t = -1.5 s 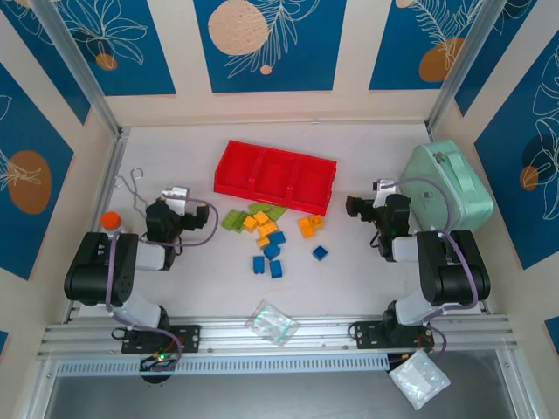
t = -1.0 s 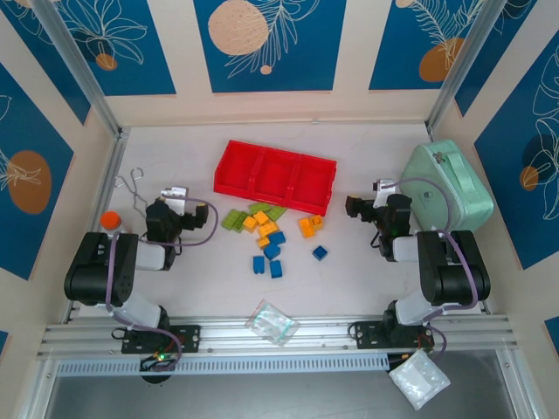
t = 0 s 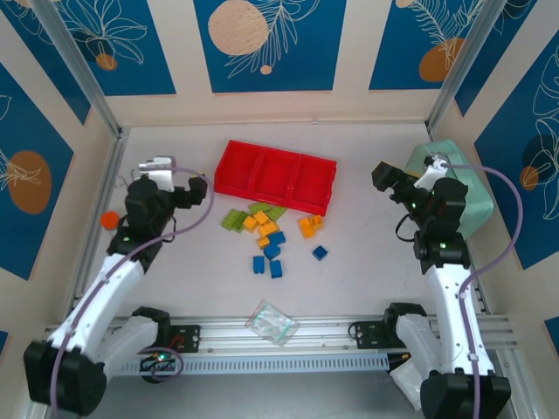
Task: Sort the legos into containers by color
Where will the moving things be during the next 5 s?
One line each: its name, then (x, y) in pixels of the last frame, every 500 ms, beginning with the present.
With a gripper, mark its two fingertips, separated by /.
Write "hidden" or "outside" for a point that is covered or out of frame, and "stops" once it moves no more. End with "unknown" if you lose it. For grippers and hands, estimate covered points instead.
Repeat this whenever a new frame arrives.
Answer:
small blue lego brick: (320, 253) (320, 253) (320, 253) (320, 253) (320, 253) (320, 253) (319, 249) hidden hidden (312, 195) (310, 198)
robot's left gripper: (164, 173)/(198, 174) (169, 224)/(200, 224) (176, 239)/(204, 241) stops
robot's right gripper: (381, 164)/(407, 173) (311, 242)/(338, 243) (308, 255)/(333, 253) (310, 258)/(330, 255) (311, 257)/(329, 254) (314, 257)/(329, 254) (314, 252)/(325, 250) (309, 244)/(319, 242) (299, 197)/(310, 195) (304, 184)/(323, 183) (298, 182)/(325, 180)

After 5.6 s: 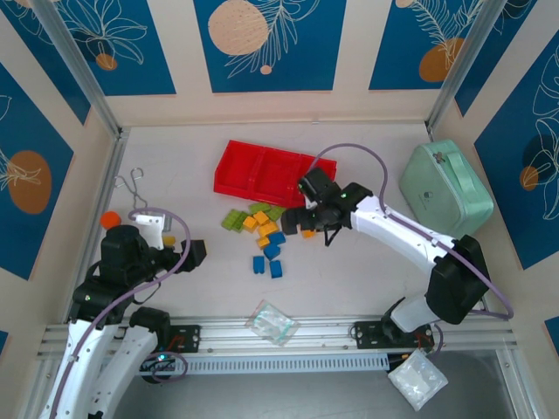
long orange lego brick: (307, 228) hidden (307, 228) (307, 228) (306, 224) (304, 213) (303, 211) (307, 232) (306, 237) stops
robot's right gripper: (290, 226)/(320, 222) (286, 248)/(312, 243) (308, 226)/(331, 226) (310, 222)/(327, 222) (309, 222)/(320, 222) (312, 211)/(321, 211) (311, 210)/(320, 209) (313, 230)/(322, 229) (312, 231)/(326, 229) (317, 226)/(331, 225) (313, 228)/(325, 228)

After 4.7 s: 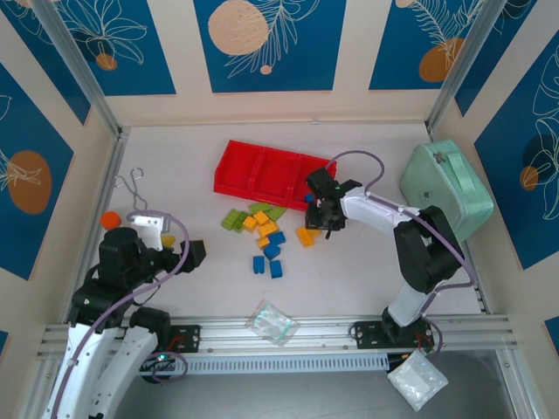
small orange lego brick: (315, 230) (317, 230) hidden hidden hidden (282, 163) (282, 167) (282, 171) stops
long orange lego brick: (305, 237) (304, 237) (304, 237) (304, 237) (304, 237) (304, 237) (304, 237) (304, 237) (304, 237) (303, 237) (292, 212)
robot's right gripper: (314, 225)/(328, 225) (313, 227)/(324, 228) (319, 222)/(326, 222) (311, 183)/(317, 183) (307, 173)/(312, 173) (282, 162)/(288, 162) (272, 171)/(291, 173) (284, 206)/(312, 200) (293, 239)/(313, 230) (298, 240)/(308, 234) (287, 217)/(294, 213)

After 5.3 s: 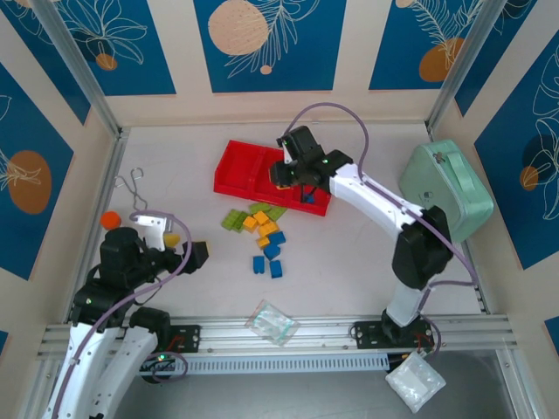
long orange lego brick: (279, 180) (276, 172) (275, 167) stops
blue lego brick: (276, 269) (276, 269) (276, 269) (276, 269) (276, 269) (277, 269) hidden hidden hidden (311, 180) (311, 180)
robot's left gripper: (180, 237)/(207, 241) (180, 237)/(207, 242) (180, 237)/(207, 242) (185, 237)/(211, 243) (186, 237)/(211, 244) (186, 238)/(211, 244) (186, 238)/(211, 244) (187, 238)/(212, 244) (185, 239)/(212, 244) (195, 252)/(224, 255) (226, 258)/(255, 265)
robot's right gripper: (277, 175)/(285, 174) (267, 165)/(277, 165) (263, 167)/(288, 168) (272, 231)/(302, 229) (269, 273)/(291, 268) (273, 272)/(286, 269) (279, 255)/(287, 253) (303, 175)/(312, 175) (306, 173)/(317, 174) (304, 164)/(332, 168) (329, 210)/(359, 216)

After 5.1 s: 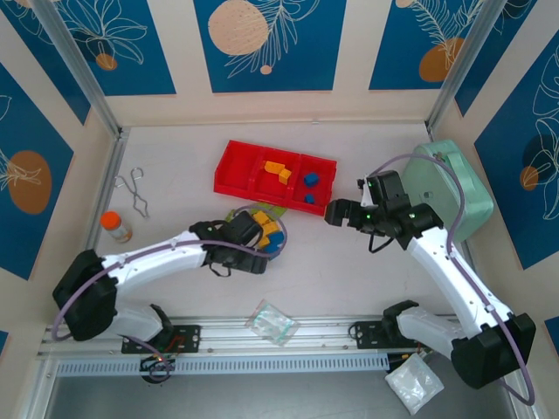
blue lego brick: hidden (257, 265) (253, 265) hidden hidden (318, 190) stops
blue lego brick: (276, 238) (276, 238) (276, 238) (276, 238) (276, 238) (276, 238) (276, 238) (276, 238) (277, 238) (279, 237) (286, 233)
robot's left gripper: (230, 256)/(259, 263) (248, 257)/(266, 262) (252, 260)/(261, 262) (274, 196)/(283, 199) (301, 178)/(309, 180) (298, 176)/(322, 181) (258, 211)/(282, 222) (257, 246)/(278, 254) (261, 253)/(282, 258) stops
robot's right gripper: (331, 215)/(361, 221) (331, 223)/(360, 229) (332, 222)/(362, 229) (341, 214)/(371, 221) (356, 217)/(386, 226) (359, 219)/(389, 228) (354, 220)/(384, 228) (355, 228)/(383, 238) stops

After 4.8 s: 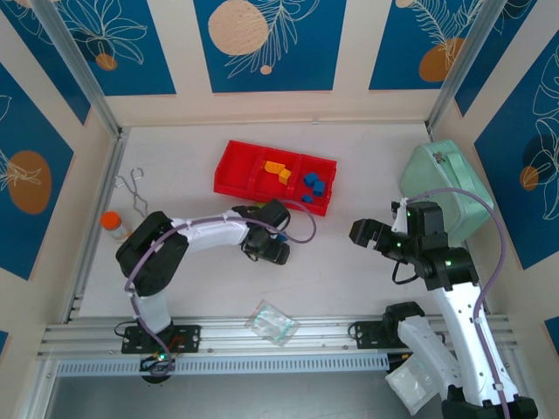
blue lego brick: (280, 237) (295, 227) hidden hidden (295, 224) (295, 224) (295, 224) (295, 224) (295, 224) (295, 224) hidden
robot's left gripper: (264, 252)/(282, 259) (284, 243)/(300, 251) (287, 243)/(303, 253) (289, 247)/(300, 252) (290, 212)/(301, 217) (309, 170)/(320, 176) (303, 177)/(317, 184) (288, 177)/(312, 189) (266, 214)/(291, 229) (279, 228)/(295, 240) (285, 229)/(295, 237)

